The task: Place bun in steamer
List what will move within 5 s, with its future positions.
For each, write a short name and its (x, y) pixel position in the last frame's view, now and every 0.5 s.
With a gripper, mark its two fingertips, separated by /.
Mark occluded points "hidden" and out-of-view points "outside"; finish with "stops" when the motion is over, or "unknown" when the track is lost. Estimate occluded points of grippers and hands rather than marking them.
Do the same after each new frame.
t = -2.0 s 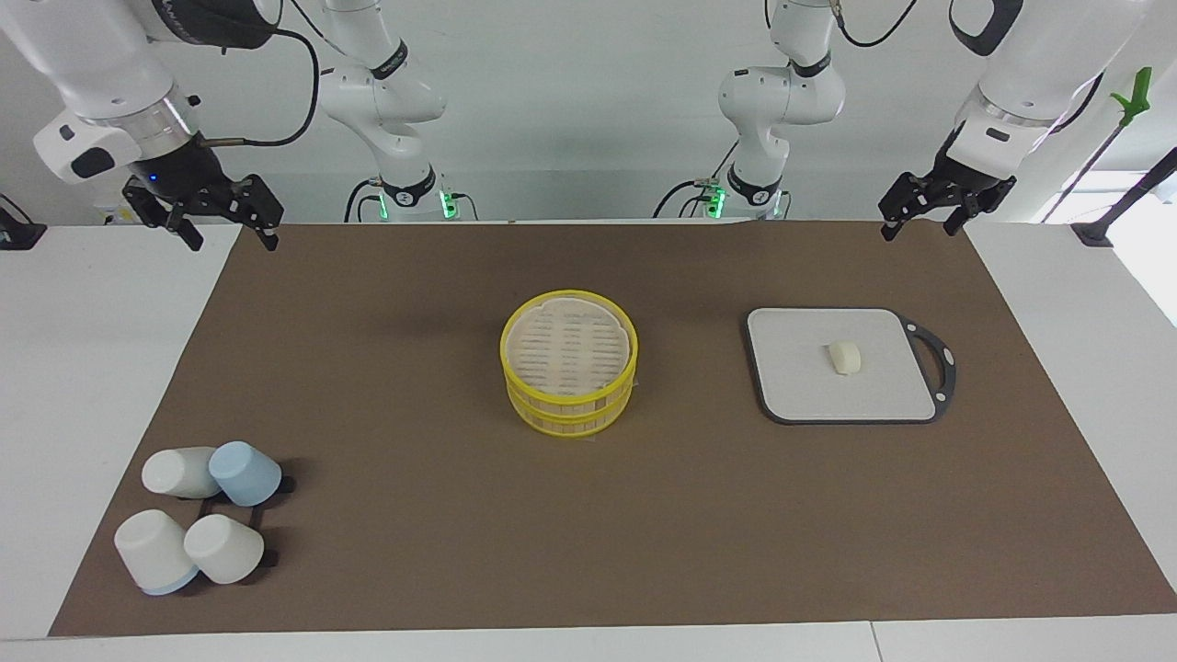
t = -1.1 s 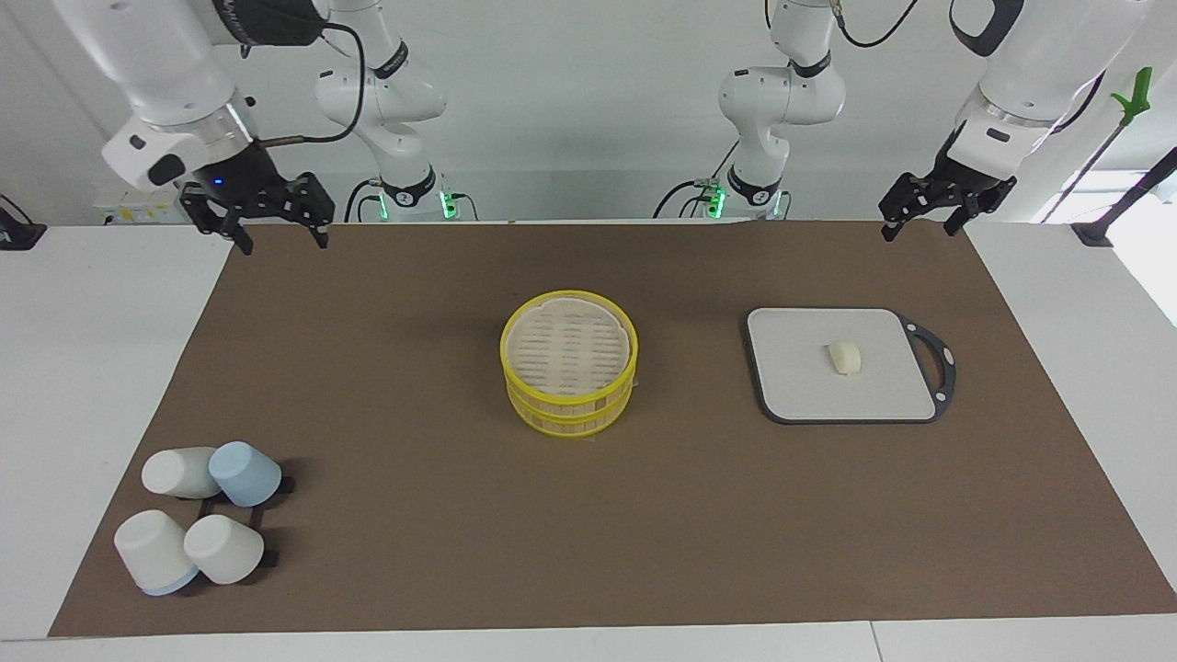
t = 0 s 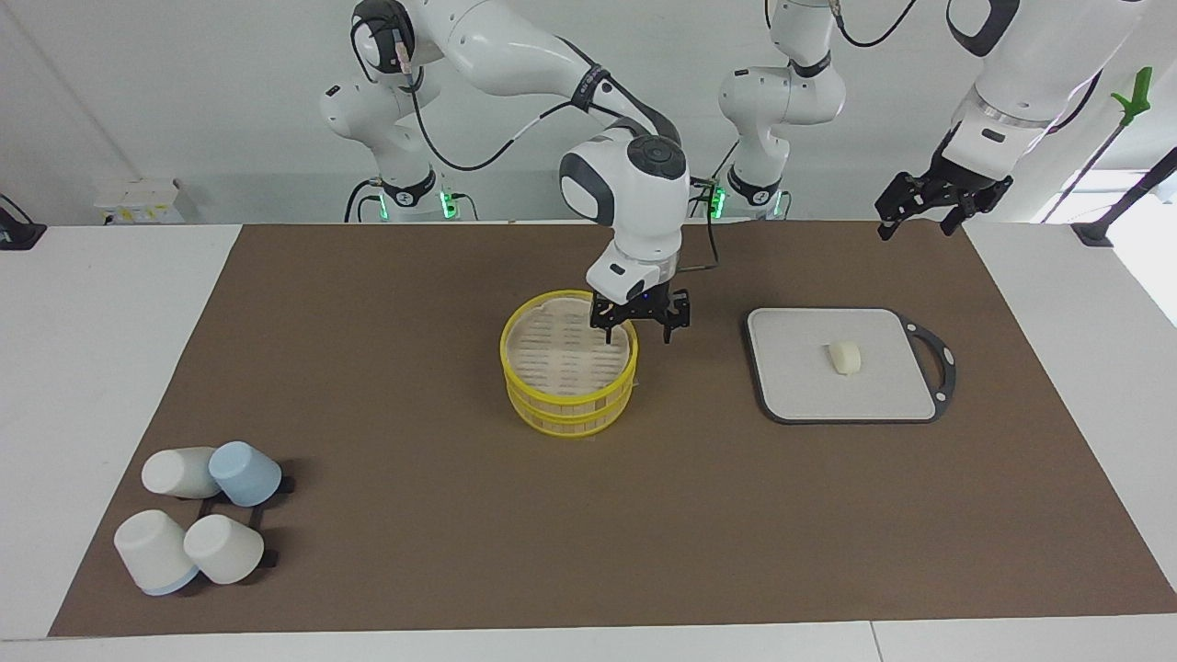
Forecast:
yellow-rimmed steamer lid: (568, 349) (568, 349) (568, 349) (546, 338) (467, 317) (373, 314) (327, 333) (328, 333) (333, 331) (335, 331) (425, 337)
small white bun: (844, 357) (844, 357) (844, 357) (844, 357) (846, 358) (833, 361) (760, 364) (618, 366) (593, 381) (585, 386) (585, 386)
robot's left gripper: (887, 236)/(945, 231) (878, 257)/(932, 254) (842, 320)/(890, 319) (829, 351)/(875, 350) (831, 357)/(859, 356) (838, 356)/(849, 356) (742, 367)/(752, 364) (589, 370)/(601, 367) (570, 390)/(593, 384) (567, 383)/(613, 370) (742, 338)/(790, 321)
robot's right gripper: (610, 341)/(664, 341) (610, 341)/(660, 339) (622, 341)/(639, 341) (625, 340)/(631, 339) (524, 304)/(529, 303) (434, 305)/(440, 303) (404, 311)/(410, 309) (407, 310)/(412, 308) (412, 307)/(418, 305) (412, 307)/(418, 305) (451, 320)/(457, 318)

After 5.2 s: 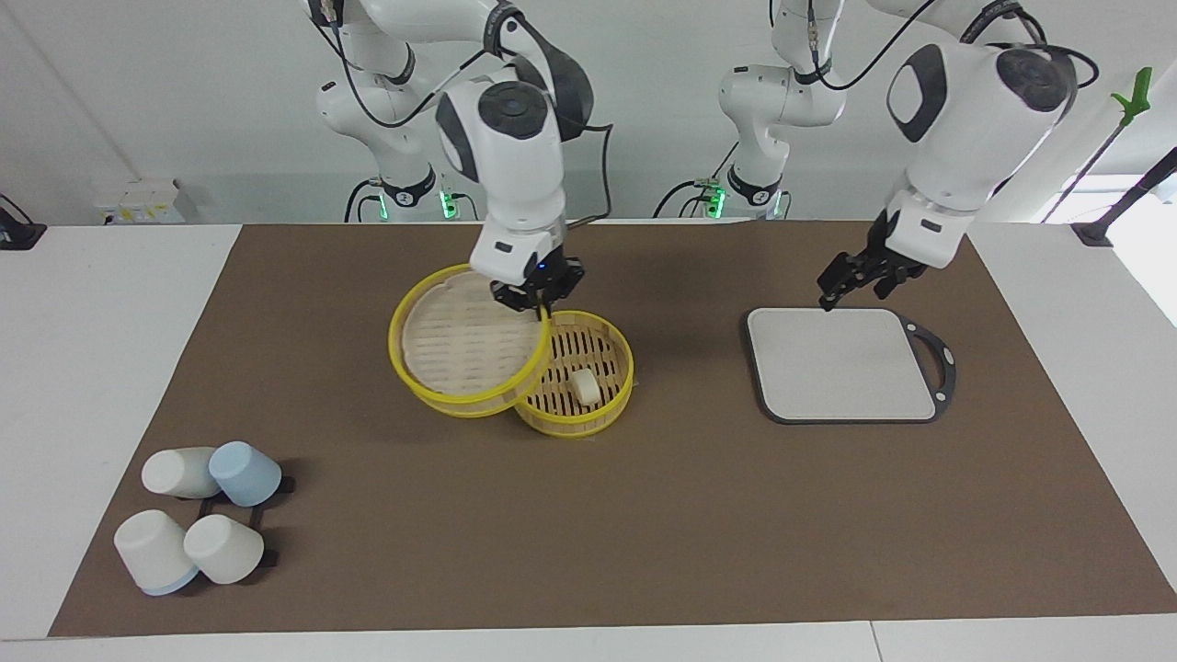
yellow-rimmed steamer lid: (469, 340) (561, 330) (565, 341) stops
robot's left gripper: (825, 309)/(875, 297) (891, 244)/(947, 238) (888, 232)/(946, 227) (894, 236)/(952, 230) (893, 252)/(951, 246) stops
robot's right gripper: (540, 318)/(545, 316) (622, 314)/(627, 313) (624, 323)/(629, 322) (627, 329)/(632, 327) (621, 332)/(626, 330) (624, 336)/(628, 334) (625, 337)/(630, 336) (627, 341)/(631, 339) (619, 346)/(639, 339) (569, 322)/(600, 317) (362, 244)/(427, 246)

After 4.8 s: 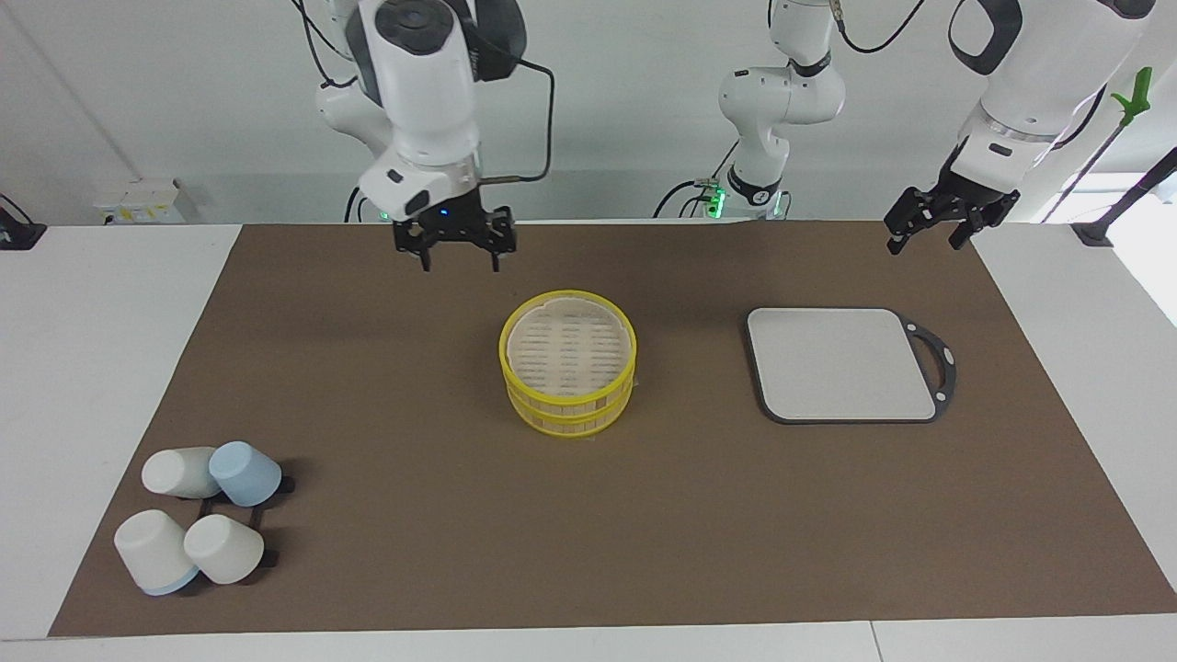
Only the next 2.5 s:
robot's right gripper: (422, 265)/(485, 266) (278, 232)/(344, 233) (274, 244)/(341, 245) (248, 253)/(315, 256) (242, 254)/(309, 257) (237, 253)/(305, 257)

